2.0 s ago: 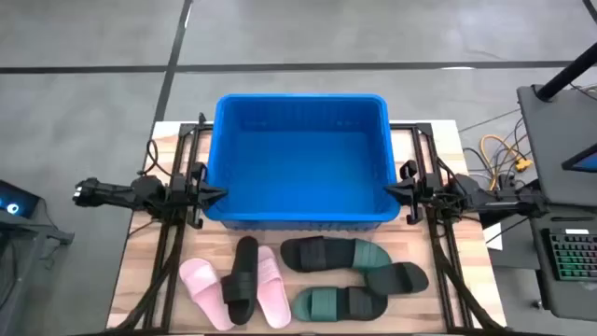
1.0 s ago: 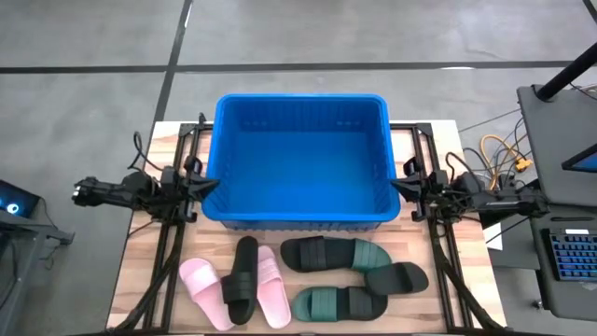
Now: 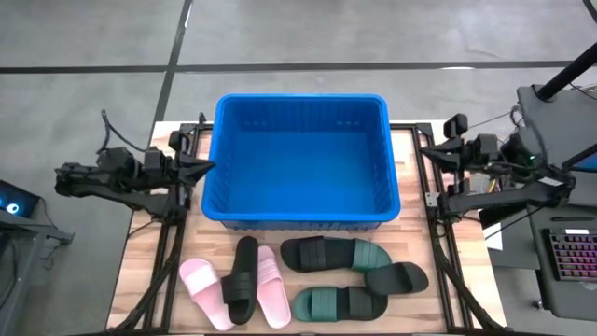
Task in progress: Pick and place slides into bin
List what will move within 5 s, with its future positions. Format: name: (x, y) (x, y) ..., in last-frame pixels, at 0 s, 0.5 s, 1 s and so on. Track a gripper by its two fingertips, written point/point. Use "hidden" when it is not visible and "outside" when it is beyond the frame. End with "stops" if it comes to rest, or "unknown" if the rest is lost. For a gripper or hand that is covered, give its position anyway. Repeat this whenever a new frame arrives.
robot's left gripper: (229, 169)/(229, 169) (215, 155)/(215, 155) (219, 151)/(219, 151) (237, 153)/(237, 156) (240, 152)/(241, 160) (231, 166)/(230, 174) (220, 209)/(216, 215) (226, 230)/(221, 236) (247, 277)/(246, 278) (229, 288)/(229, 288) (231, 288)/(231, 288)
robot's right gripper: (419, 151)/(419, 151) (414, 145)/(414, 145) (416, 162)/(416, 162) (411, 184)/(411, 184) (399, 208)/(399, 208) (371, 214)/(371, 214) (345, 228)/(345, 228) (351, 249)/(351, 249) (364, 266)/(364, 266) (356, 275)/(356, 275) (349, 279)/(349, 279)

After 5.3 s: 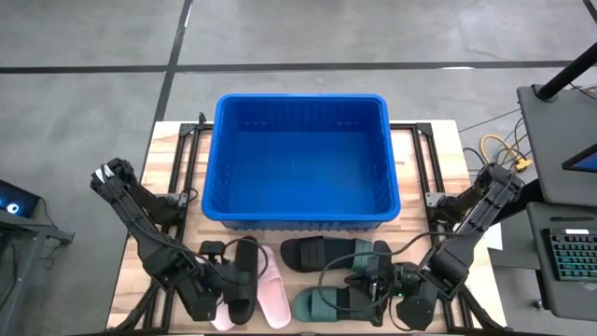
black slide sandal: (243, 281) (243, 281) (243, 281) (243, 281) (243, 281) (242, 281) (241, 282) (256, 270) (274, 223) (289, 156) (300, 129)
robot's left gripper: (228, 285)/(228, 288) (230, 278)/(228, 292) (231, 269)/(229, 285) (232, 268)/(231, 282) (236, 280)/(233, 295) (236, 284)/(235, 292) (236, 293)/(236, 293) (247, 300)/(247, 300) (269, 214)/(269, 214) (281, 151)/(281, 151) (292, 118)/(292, 118)
robot's right gripper: (345, 281)/(345, 281) (344, 281)/(344, 281) (344, 283)/(344, 283) (344, 283)/(344, 283) (343, 284)/(343, 284) (343, 284)/(343, 283) (343, 283)/(343, 283) (347, 288)/(347, 288) (352, 294)/(352, 294) (356, 281)/(356, 281) (366, 233)/(366, 233)

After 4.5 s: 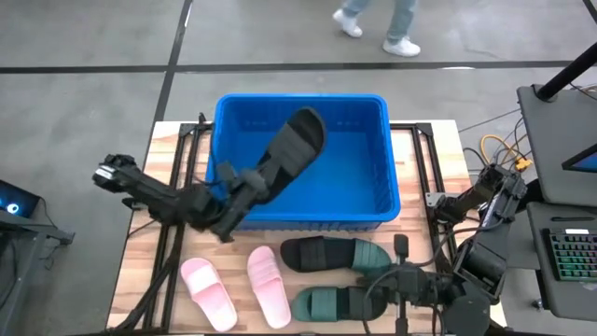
black slide sandal: (289, 156) (300, 129) (307, 116) (315, 108) (325, 116) (332, 129) (337, 122) (339, 113) (334, 123) (337, 133) (321, 132)
robot's left gripper: (281, 151)/(281, 151) (292, 118)/(292, 118) (302, 106)/(302, 106) (303, 95)/(303, 95) (328, 113)/(328, 113) (326, 121)/(326, 121) (343, 117)/(343, 117) (341, 107)/(341, 107) (323, 119)/(323, 119) (336, 125)/(336, 125) (320, 123)/(320, 123)
robot's right gripper: (356, 281)/(356, 281) (366, 233)/(366, 233) (387, 175)/(387, 175) (391, 166)/(391, 166) (408, 157)/(408, 157) (413, 158)/(413, 158) (406, 166)/(406, 166) stops

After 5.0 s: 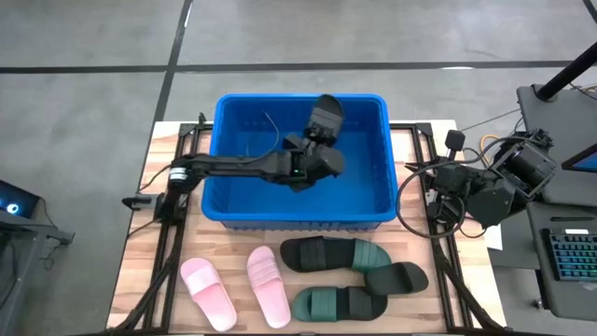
black slide sandal: (321, 132) (289, 136) (277, 135) (268, 136) (265, 137) (261, 139) (263, 144) (263, 148) (257, 150) (254, 152) (253, 154)
robot's left gripper: (320, 123)/(320, 123) (289, 128)/(289, 128) (272, 125)/(272, 125) (267, 130)/(267, 130) (267, 128)/(267, 128) (260, 129)/(260, 129) (263, 138)/(263, 138) (265, 139)/(265, 139) (259, 141)/(259, 141) (254, 140)/(254, 140) (254, 144)/(254, 144)
robot's right gripper: (405, 166)/(405, 166) (405, 164)/(405, 164) (404, 163)/(404, 163) (381, 156)/(381, 156) (349, 156)/(349, 156) (340, 158)/(340, 157) stops

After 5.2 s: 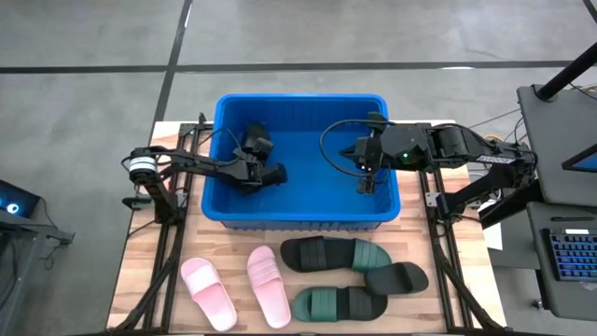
robot's left gripper: (256, 145)/(256, 145) (256, 145)/(256, 144) (256, 145)/(258, 141) (258, 151)/(261, 145) (251, 147)/(254, 142) (246, 146)/(250, 142) (248, 144)/(251, 140) (251, 147)/(254, 143) (262, 150)/(265, 145) (296, 113)/(297, 112) (307, 136)/(306, 136)
robot's right gripper: (339, 154)/(339, 154) (339, 154)/(339, 154) (339, 154)/(339, 154) (339, 157)/(339, 157) (339, 156)/(339, 156) (339, 156)/(339, 156) (338, 159)/(338, 159) (341, 161)/(341, 161) (341, 166)/(341, 166) (359, 164)/(359, 164) (381, 214)/(381, 214)

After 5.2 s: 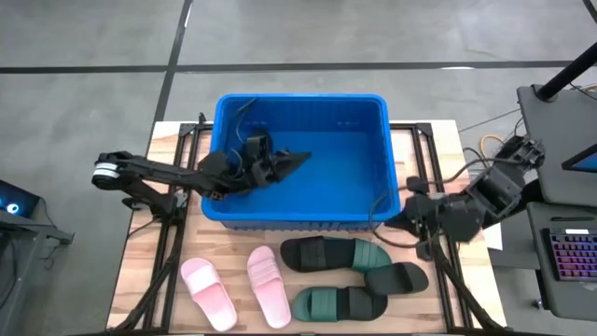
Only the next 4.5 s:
robot's left gripper: (310, 154)/(307, 155) (301, 236)/(294, 239) (263, 279)/(255, 285) (239, 283)/(229, 289) (243, 292)/(235, 299) (249, 279)/(246, 286) (244, 275)/(244, 283) (243, 270)/(243, 278) stops
robot's right gripper: (385, 225)/(385, 225) (365, 254)/(365, 254) (334, 265)/(334, 265) (319, 268)/(321, 267) (322, 265)/(333, 261) (319, 264)/(331, 260) (318, 262)/(330, 259) (319, 266)/(331, 263) (312, 262)/(323, 260) (311, 262)/(314, 261)

